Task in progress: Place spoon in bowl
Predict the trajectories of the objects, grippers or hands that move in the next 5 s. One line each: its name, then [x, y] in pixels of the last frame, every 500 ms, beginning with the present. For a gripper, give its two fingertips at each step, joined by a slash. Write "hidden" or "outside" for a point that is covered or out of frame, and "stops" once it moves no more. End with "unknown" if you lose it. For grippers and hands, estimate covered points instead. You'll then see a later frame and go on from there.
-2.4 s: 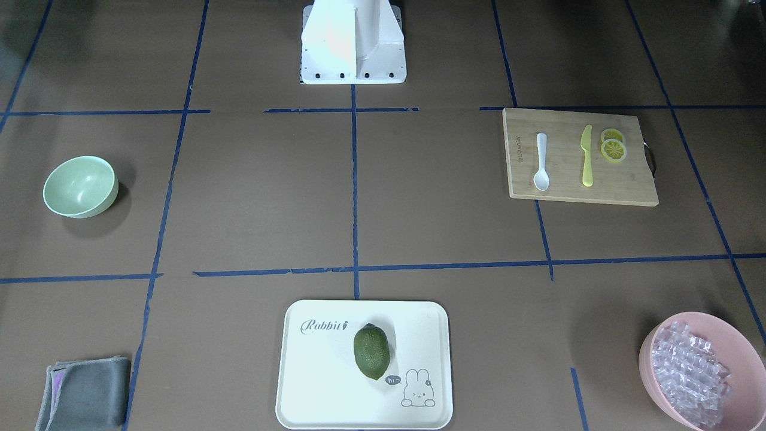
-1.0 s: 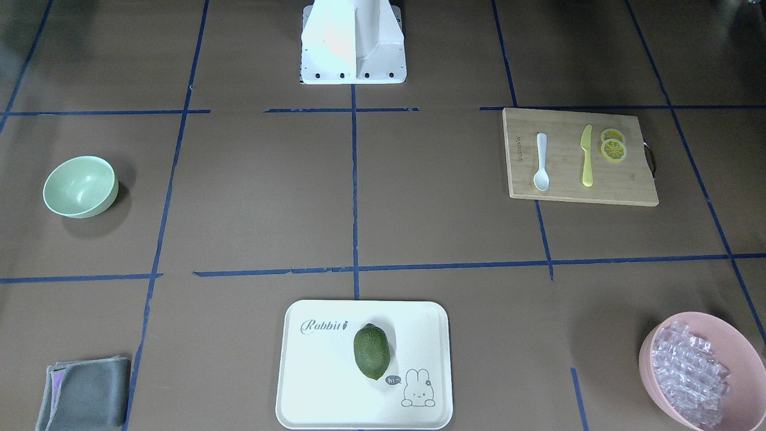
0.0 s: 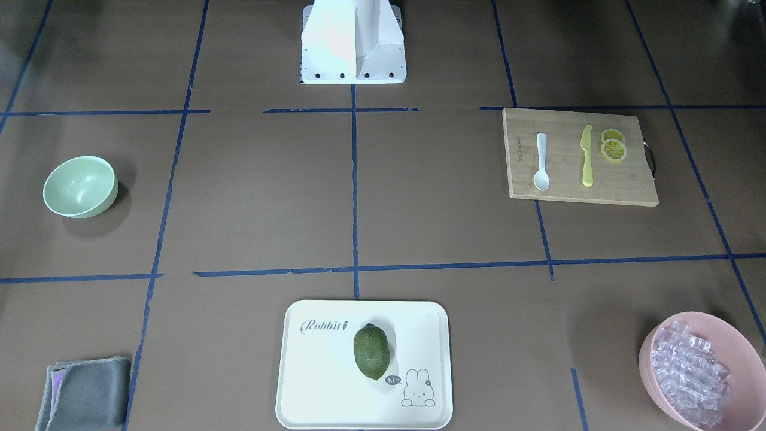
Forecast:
light green bowl: [80, 187] [80, 187] [80, 187] [80, 187] [80, 187] [99, 180] [134, 167] [198, 159] [285, 154] [326, 159] [342, 169]
robot's right gripper: outside outside [54, 186]/[11, 187] [67, 194]/[26, 195] [67, 196]/[34, 197] [61, 196]/[59, 196] [89, 174]/[88, 175] [170, 167]/[168, 167] [275, 157]/[273, 157] [325, 172]/[323, 172] [341, 178]/[339, 178]

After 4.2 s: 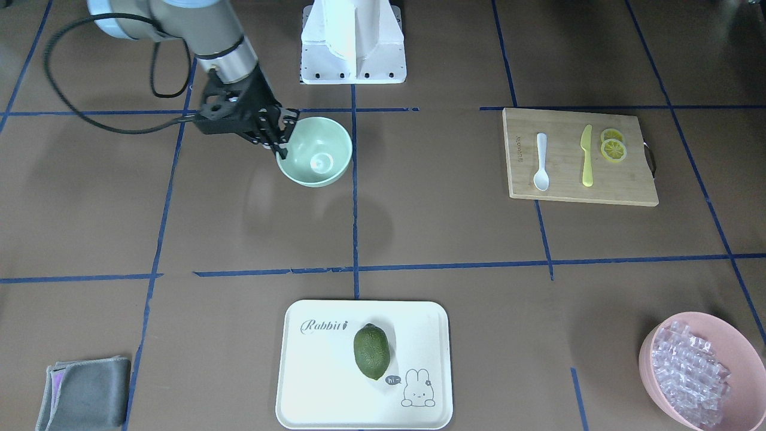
light green bowl: [315, 152] [331, 162] [348, 173] [360, 181] stops
robot's left gripper: outside outside outside outside outside outside outside/[721, 154] [666, 151]/[625, 149] [590, 160]/[551, 159] [568, 167]/[531, 167] [563, 166]/[527, 166]
robot's right gripper: [295, 158]/[293, 159] [334, 177]/[332, 177] [340, 178]/[338, 178] [331, 181]/[328, 181] [340, 180]/[319, 178] [342, 177]/[302, 172] [317, 174]/[273, 169] [257, 188]/[206, 190] [183, 193]/[127, 200] [141, 186]/[83, 194] [133, 186]/[74, 194]

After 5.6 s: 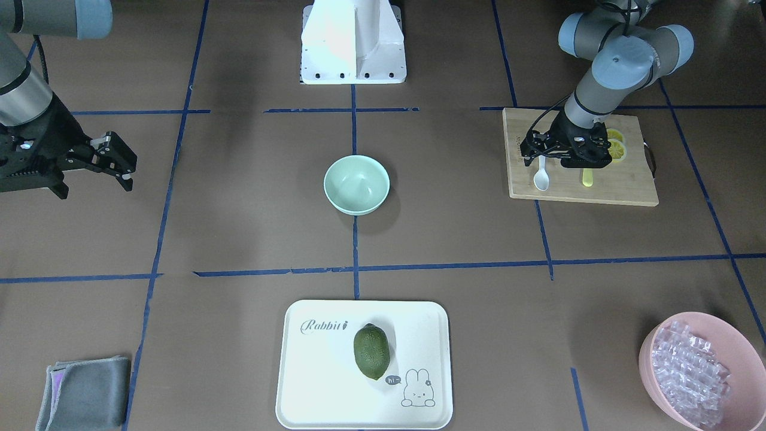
white plastic spoon: [541, 164] [543, 163] [545, 162] [536, 161] [486, 158] [436, 154] [405, 161] [373, 167] [358, 171] stops
robot's left gripper: [559, 165]/[525, 165] [552, 166]/[530, 166] [543, 165]/[537, 165] [547, 161]/[541, 161] [533, 142]/[526, 142] [432, 153]/[426, 153] [358, 163]/[351, 164] [356, 167]/[349, 168] [368, 165]/[340, 169] [389, 163]/[345, 168] [518, 156]/[471, 152]
robot's right gripper: [130, 187]/[70, 195] [128, 188]/[68, 195] [127, 188]/[66, 195] [126, 185]/[66, 192] [99, 186]/[38, 194] outside outside outside outside outside outside

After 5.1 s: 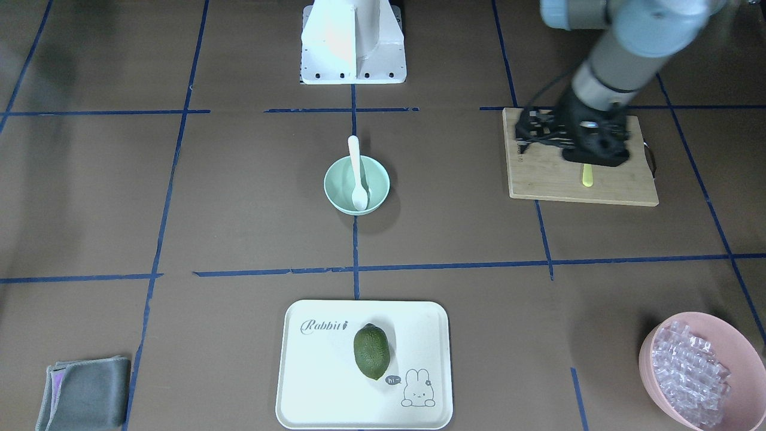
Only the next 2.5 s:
robot's left gripper: [563, 158]/[516, 152] [717, 161]/[667, 153] outside/[765, 148] outside outside outside

